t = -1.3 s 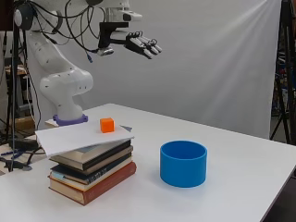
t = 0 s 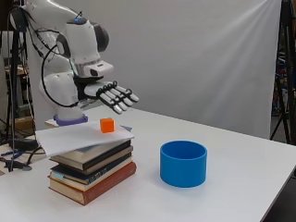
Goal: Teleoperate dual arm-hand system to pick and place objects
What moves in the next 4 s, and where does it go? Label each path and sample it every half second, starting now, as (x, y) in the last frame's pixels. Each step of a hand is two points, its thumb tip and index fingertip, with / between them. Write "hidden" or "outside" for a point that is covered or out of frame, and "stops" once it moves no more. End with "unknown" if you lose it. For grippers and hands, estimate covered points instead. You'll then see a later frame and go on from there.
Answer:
small orange cube: (107, 125) (107, 125) (104, 126) (121, 124) (153, 122) (175, 126) (180, 140) (185, 154) (188, 163)
five-fingered robot hand: (116, 101)/(138, 100) (105, 117)/(131, 116) (97, 123)/(118, 122) (114, 124)/(131, 123) (146, 122)/(166, 119) (165, 111)/(185, 108) (162, 87)/(182, 86) (160, 63)/(179, 65) (158, 49)/(177, 52)

